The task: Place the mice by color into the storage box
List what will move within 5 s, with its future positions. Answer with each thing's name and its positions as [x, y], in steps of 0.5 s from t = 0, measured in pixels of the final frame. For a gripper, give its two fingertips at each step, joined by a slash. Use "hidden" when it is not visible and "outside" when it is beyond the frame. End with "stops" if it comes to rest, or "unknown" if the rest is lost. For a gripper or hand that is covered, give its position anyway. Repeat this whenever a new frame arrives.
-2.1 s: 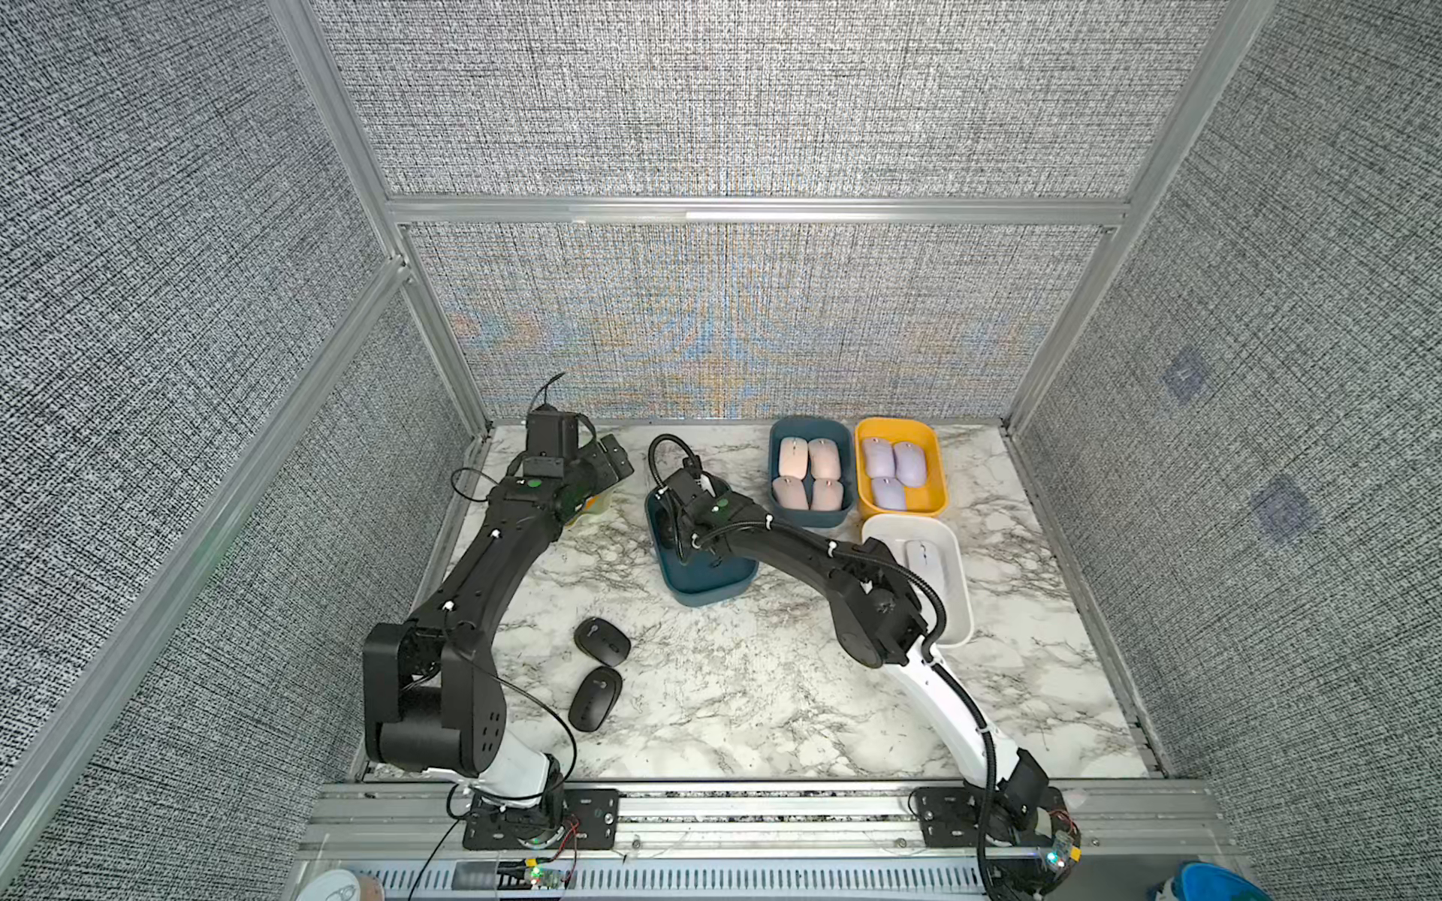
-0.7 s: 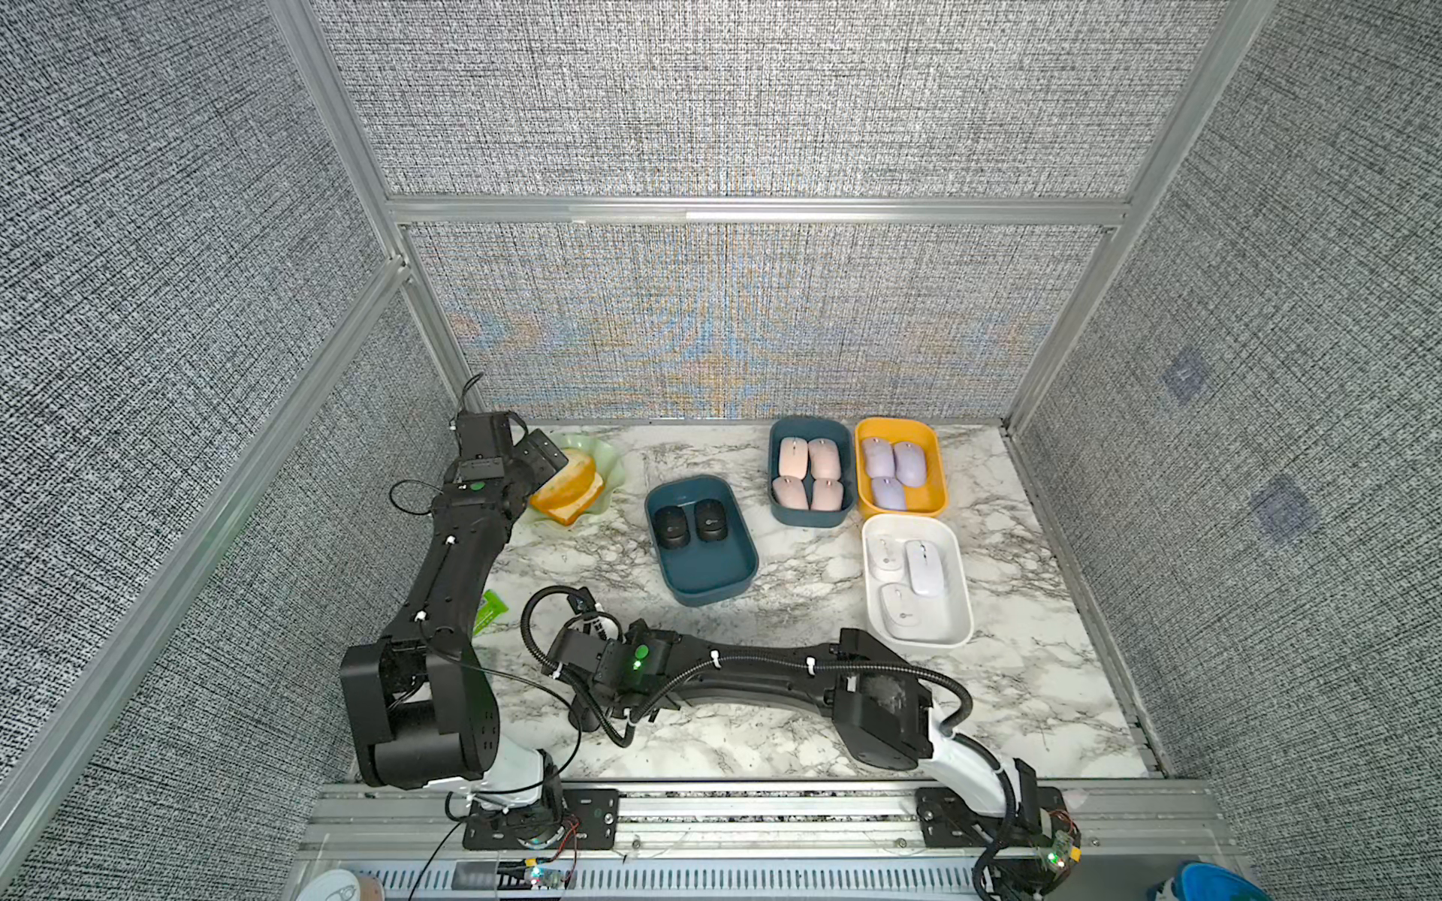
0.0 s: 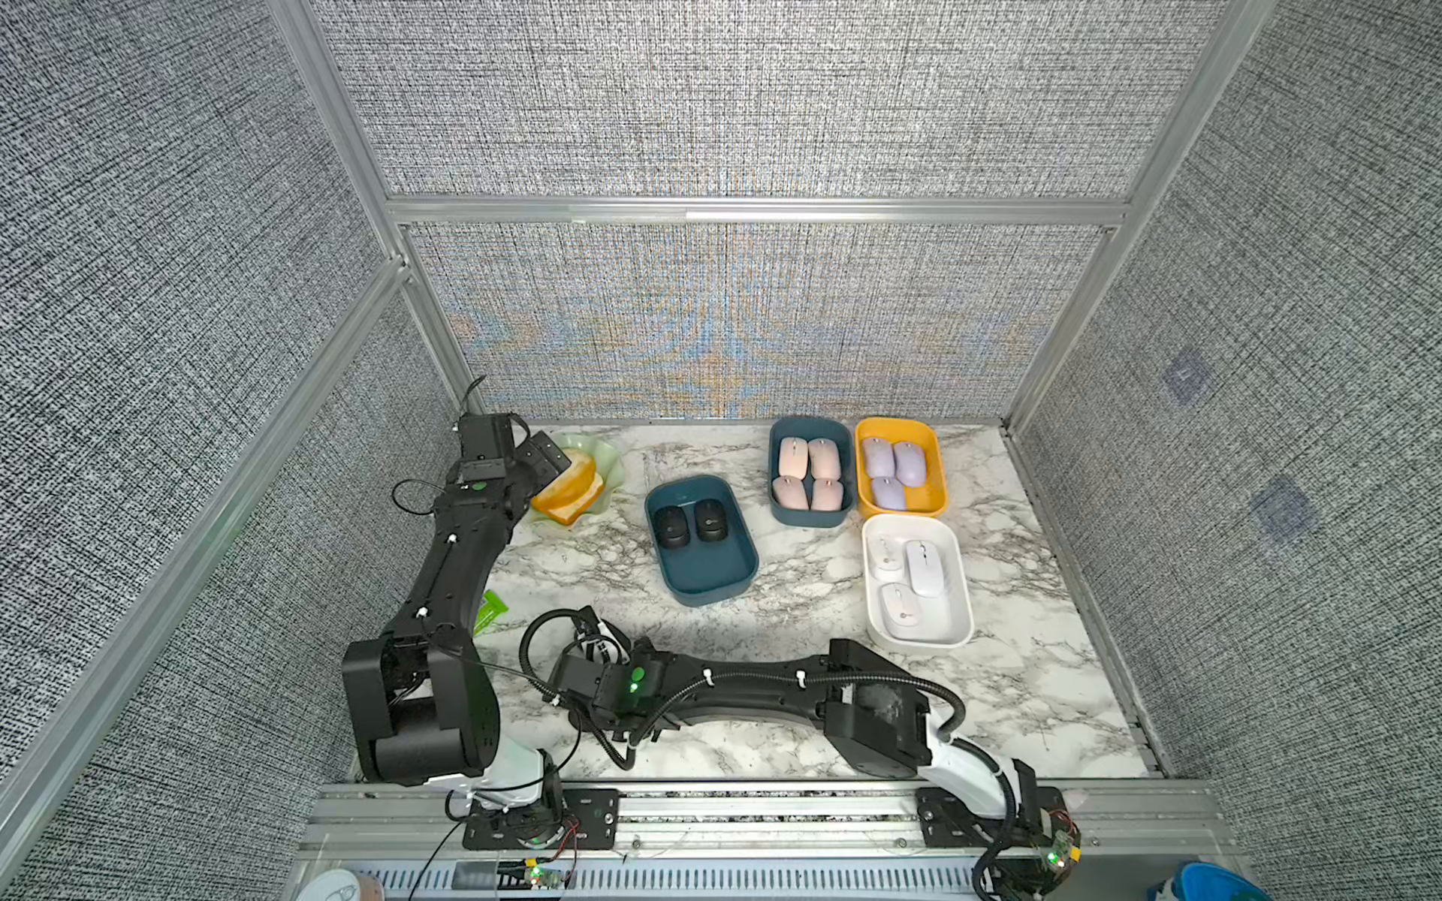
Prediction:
left gripper: [548, 435]/[570, 464] [550, 435]/[572, 464] [550, 435]/[572, 464] [551, 435]/[574, 464] [553, 436]/[576, 464] [566, 439]/[589, 466] [588, 441]/[611, 469] [603, 442]/[625, 469] [617, 444]/[637, 469] stops
right gripper: [574, 692]/[599, 716] [613, 680]/[631, 707] [574, 696]/[595, 725] [587, 704]/[608, 733] [609, 675]/[629, 703] [601, 650]/[620, 677] [602, 662]/[622, 689] [639, 658]/[659, 685] [657, 643]/[675, 670] [665, 642]/[684, 669] [675, 632]/[695, 660]

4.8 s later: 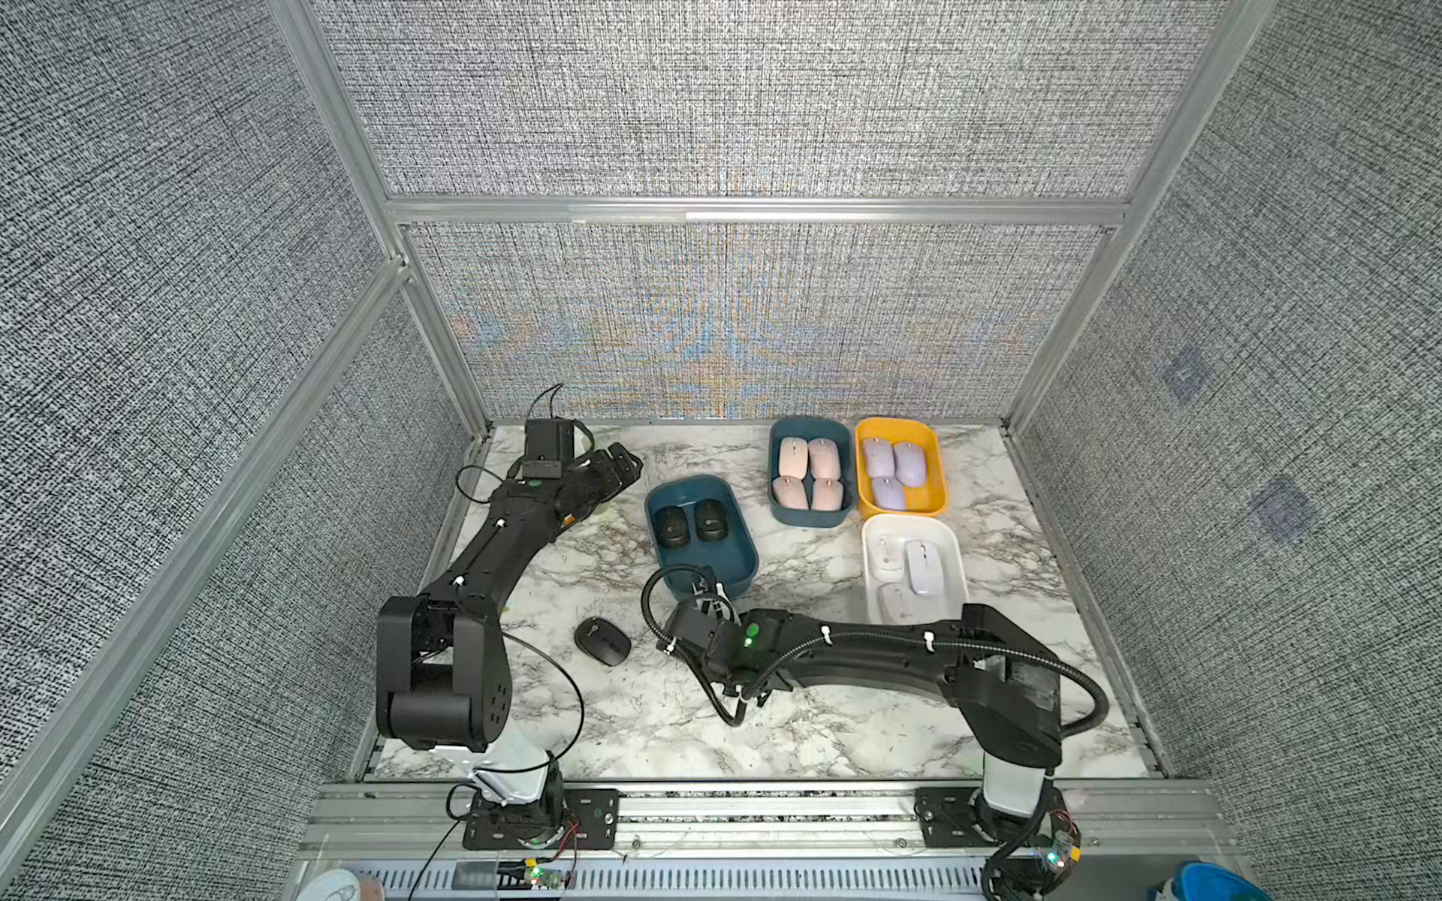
left gripper: [622, 444]/[642, 469] [622, 444]/[642, 469] [622, 444]/[642, 469] [621, 439]/[641, 467] [617, 439]/[637, 468] [611, 438]/[631, 467] [599, 434]/[621, 463] [577, 430]/[599, 460] [556, 430]/[579, 460] stops
right gripper: [671, 637]/[692, 664] [680, 624]/[701, 653] [699, 597]/[717, 633] [694, 563]/[717, 589] [680, 571]/[708, 585] [673, 574]/[700, 587] [664, 574]/[685, 598] [638, 595]/[653, 631] [578, 641]/[601, 680] stops

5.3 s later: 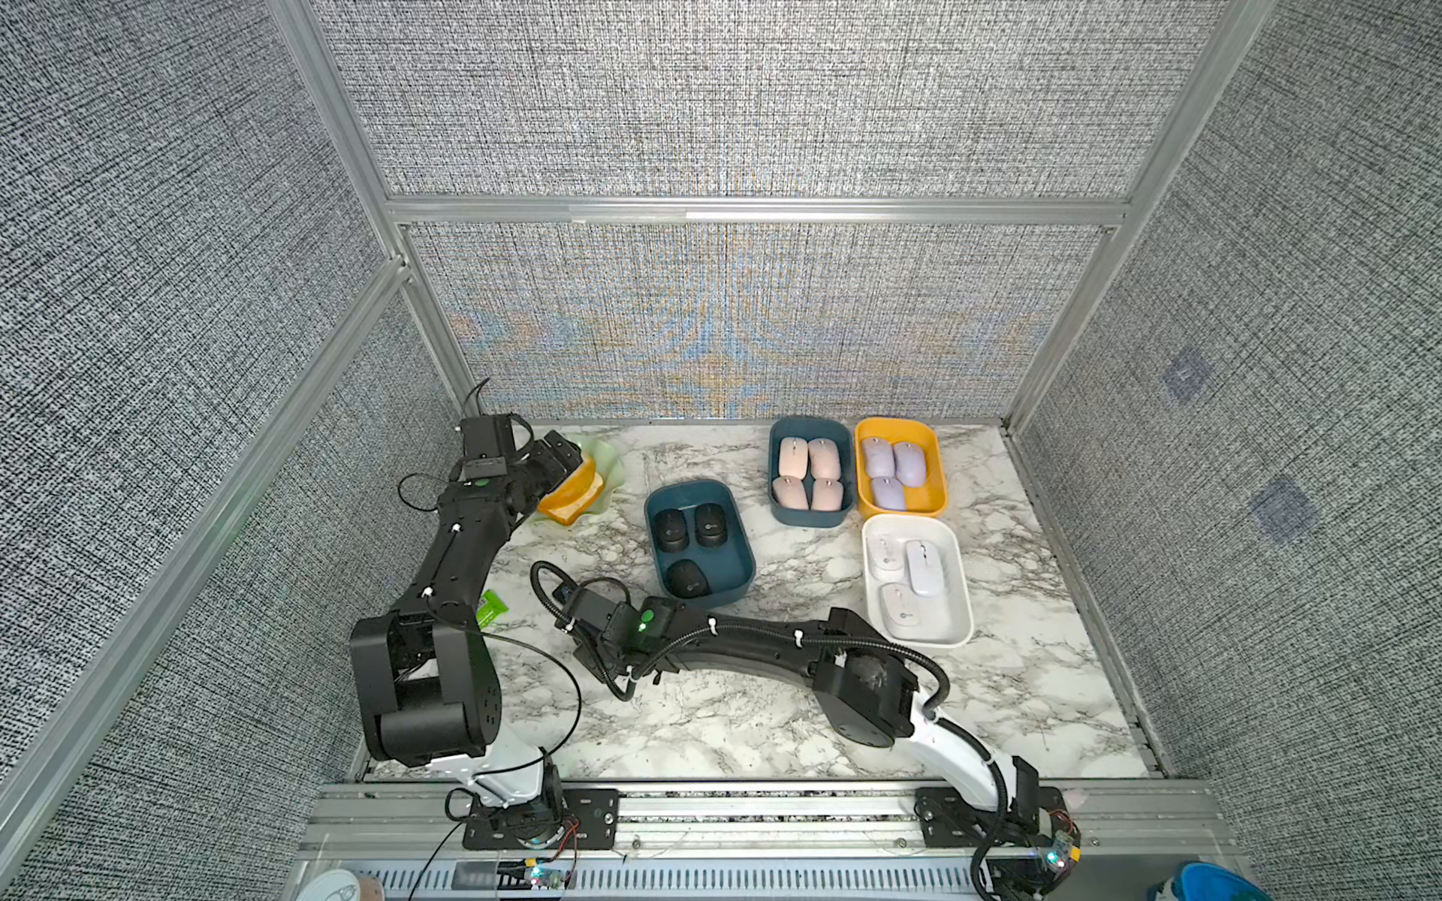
left gripper: [559, 430]/[581, 460] [577, 435]/[599, 462] [595, 439]/[618, 465] [620, 445]/[641, 469] [644, 450]/[665, 475] stops
right gripper: [574, 642]/[599, 673] [614, 650]/[637, 680] [654, 658]/[676, 687] [688, 665]/[708, 694] [707, 673]/[728, 704] [722, 675]/[744, 712] [731, 644]/[754, 675] [714, 616]/[736, 643] [683, 604]/[705, 628] [708, 628]/[730, 652] [733, 652]/[754, 675]

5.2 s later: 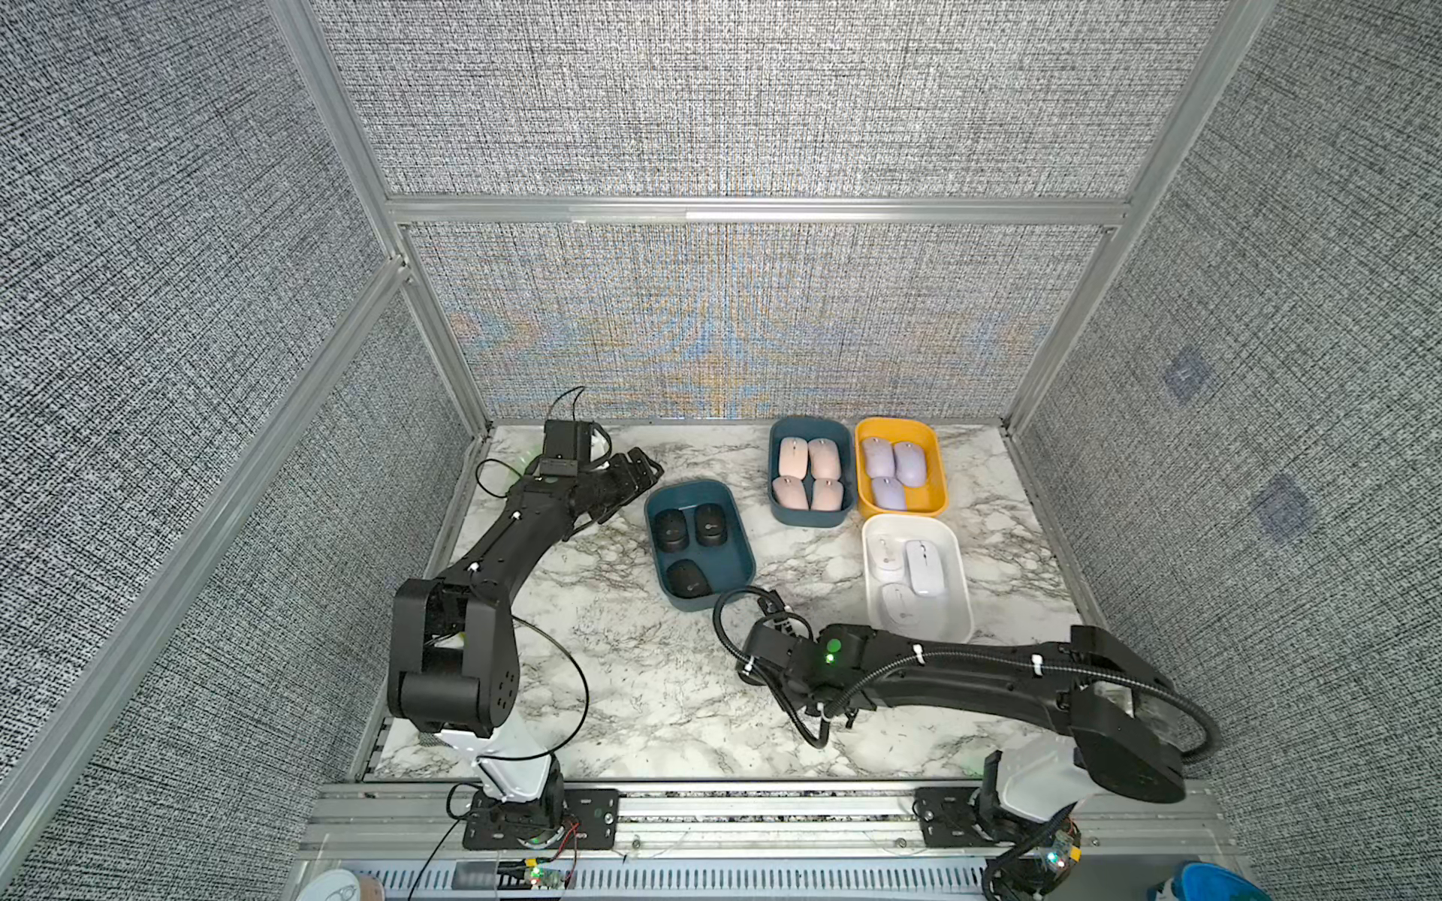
right gripper: [743, 662]/[764, 685] [746, 664]/[767, 689] [737, 653]/[757, 681] [710, 624]/[730, 653] [692, 621]/[713, 647] [709, 623]/[731, 651] [720, 610]/[744, 634] [715, 591]/[740, 605] [710, 572]/[737, 577] [702, 574]/[731, 579] [697, 572]/[728, 576]

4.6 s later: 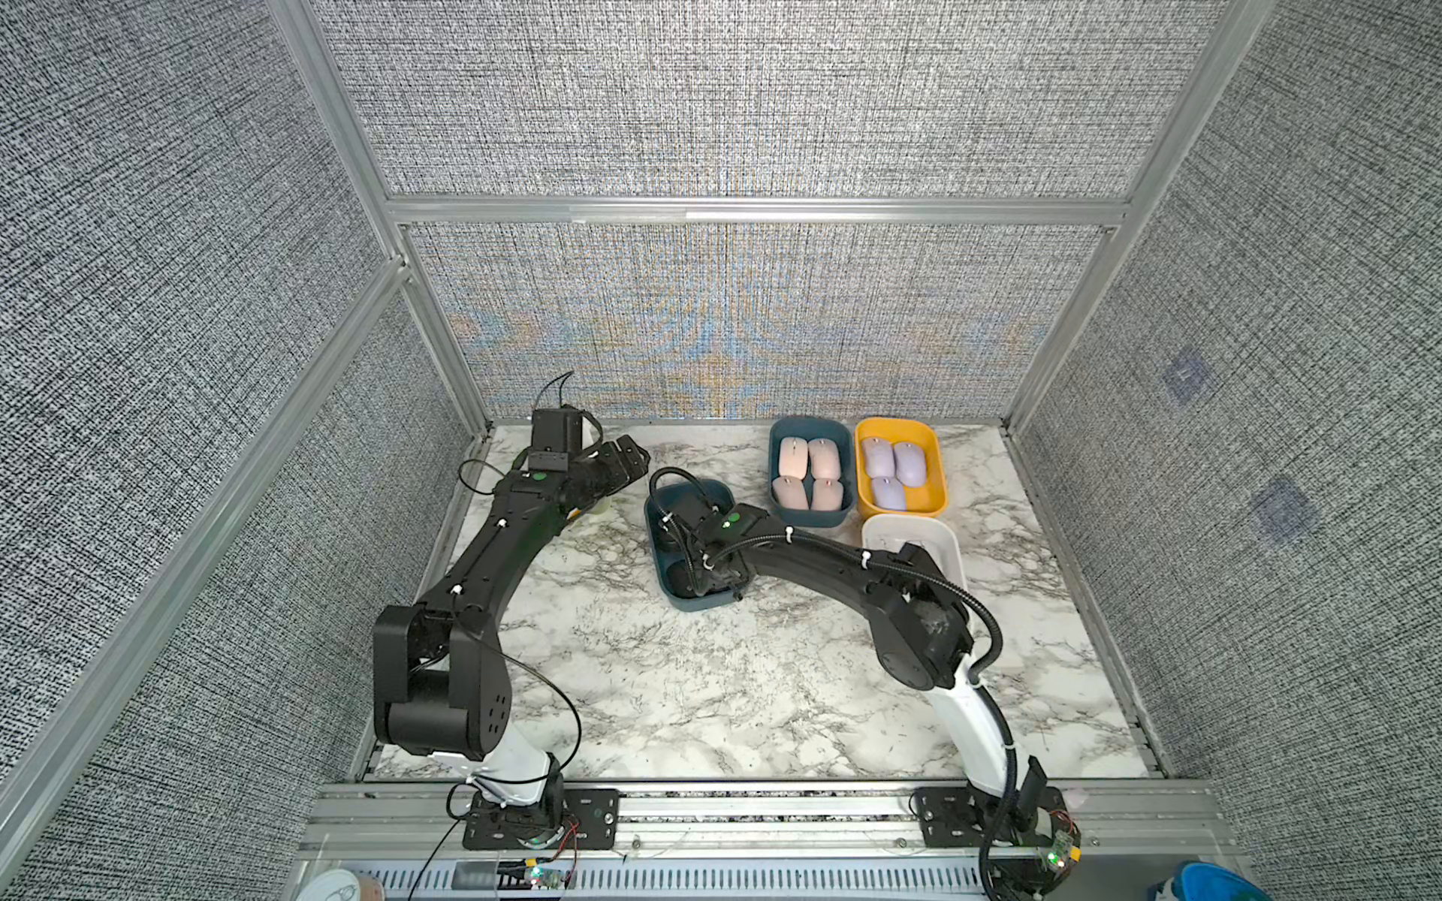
black mouse 1: [687, 579] [686, 579] [685, 579] [685, 579] [685, 579] [683, 558] [682, 537] [680, 520] stops
black mouse 2: hidden hidden [719, 577] [719, 575] [719, 572] [716, 553] [714, 534] [712, 518] stops
black mouse 3: [671, 529] [671, 529] [671, 529] [671, 529] [671, 529] [675, 512] [679, 494] [683, 480] stops
teal storage box: [701, 543] [701, 543] [701, 543] [701, 543] [701, 543] [699, 526] [697, 509] [696, 495] stops
left gripper: [631, 437]/[649, 464] [631, 437]/[649, 464] [631, 437]/[649, 464] [631, 438]/[650, 465] [631, 439]/[651, 466] [632, 440]/[652, 467] [633, 441]/[653, 468] [635, 442]/[655, 470] [647, 446]/[662, 475] [658, 449]/[669, 480] [667, 453]/[676, 482]
right gripper: [701, 574]/[730, 579] [697, 571]/[728, 575] [693, 568]/[726, 571] [702, 566]/[731, 568] [714, 563]/[739, 565] [716, 547]/[738, 549] [717, 531]/[737, 533] [733, 522]/[751, 525] [805, 540]/[821, 549] [861, 562]/[876, 575] [847, 597]/[867, 606]

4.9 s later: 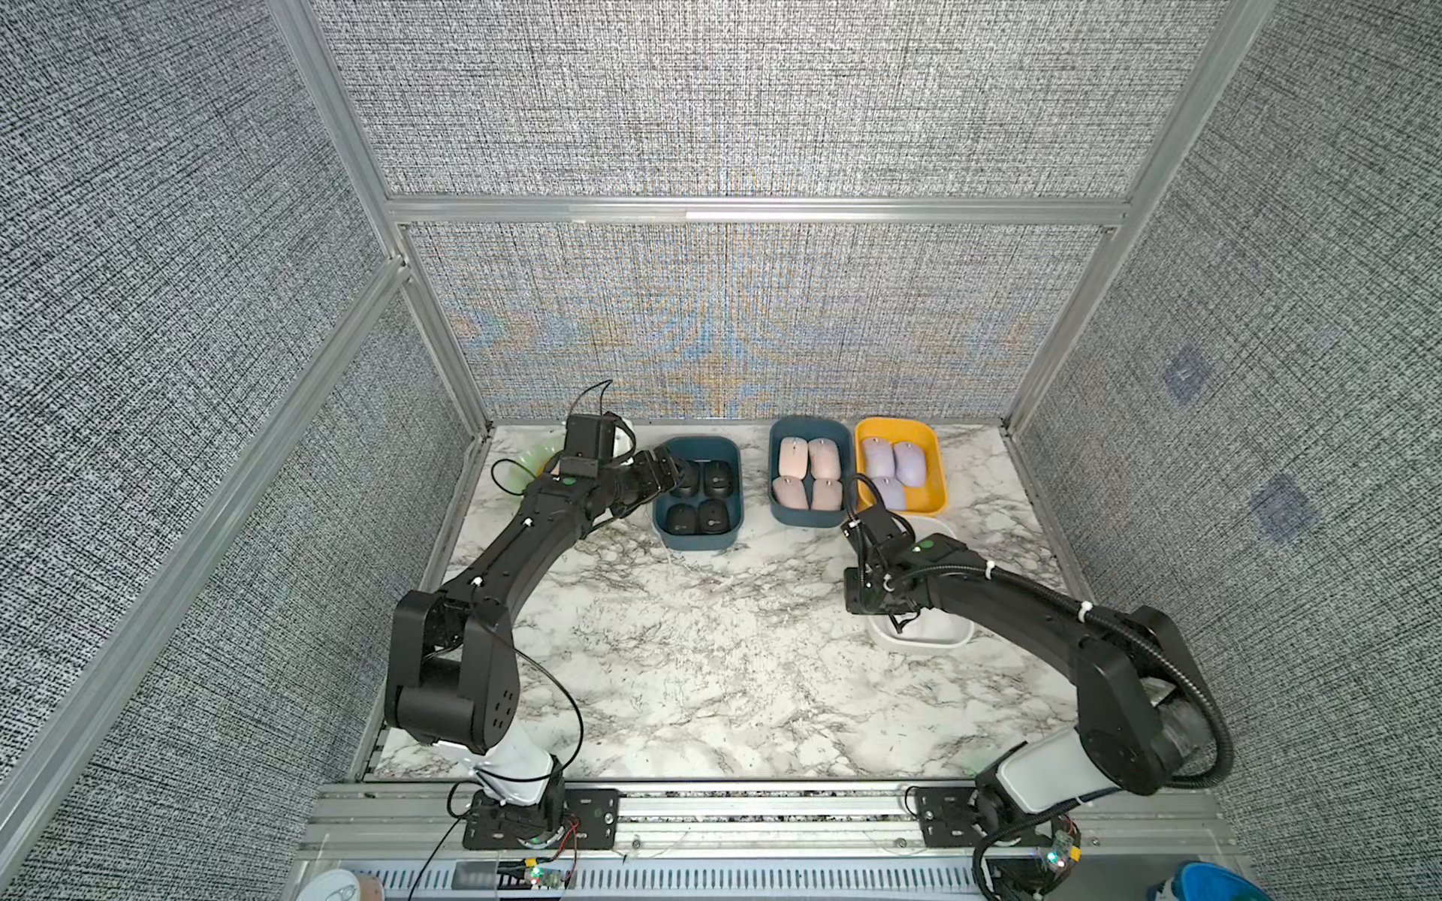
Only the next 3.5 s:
white storage box: [917, 579] [894, 583] [848, 583] [802, 583] [784, 583] stops
left gripper: [667, 453]/[676, 482] [667, 453]/[676, 482] [664, 448]/[674, 479] [661, 443]/[672, 476] [621, 470]/[652, 475] [554, 519]/[609, 515] [517, 551]/[591, 546] [511, 545]/[586, 538]
right gripper: [852, 595]/[872, 604] [827, 608]/[847, 615] [799, 599]/[815, 618] [771, 589]/[783, 621] [784, 564]/[794, 605] [865, 529]/[866, 565] [936, 547]/[931, 583] [928, 556]/[924, 592]

